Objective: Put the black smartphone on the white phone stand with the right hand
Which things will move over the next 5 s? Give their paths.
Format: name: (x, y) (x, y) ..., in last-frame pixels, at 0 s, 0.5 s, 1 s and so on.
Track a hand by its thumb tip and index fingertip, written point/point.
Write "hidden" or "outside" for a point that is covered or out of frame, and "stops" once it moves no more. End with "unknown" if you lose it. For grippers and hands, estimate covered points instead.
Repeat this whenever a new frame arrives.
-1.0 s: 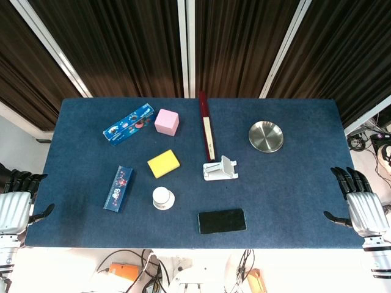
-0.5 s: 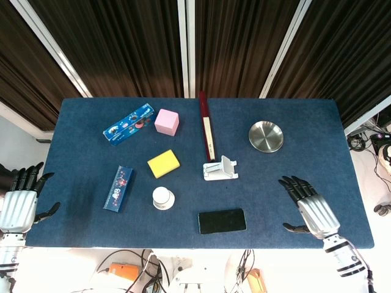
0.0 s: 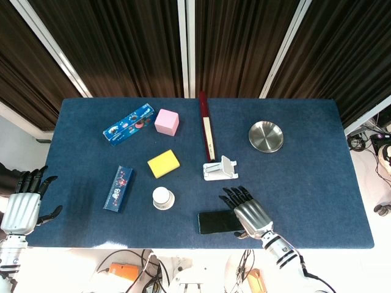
black smartphone: (222, 221) (222, 221) (222, 221) (221, 219) (216, 217) (215, 211) (220, 197) (231, 168) (227, 154) (221, 156) (222, 157)
right robot hand: (235, 233)/(219, 197) (216, 242)/(199, 210) (213, 237)/(200, 208) (210, 232)/(200, 206) (206, 230)/(197, 203) (206, 224)/(196, 198) (211, 211)/(201, 183) (224, 182)/(217, 152) (222, 167)/(217, 138) (216, 168)/(210, 140) (217, 169)/(212, 141)

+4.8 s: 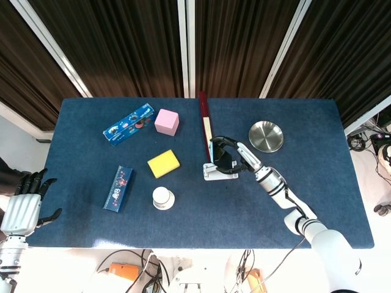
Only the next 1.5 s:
right robot hand: (217, 168)/(211, 140) (218, 170)/(213, 143) (218, 173)/(211, 146) (224, 172)/(218, 137)

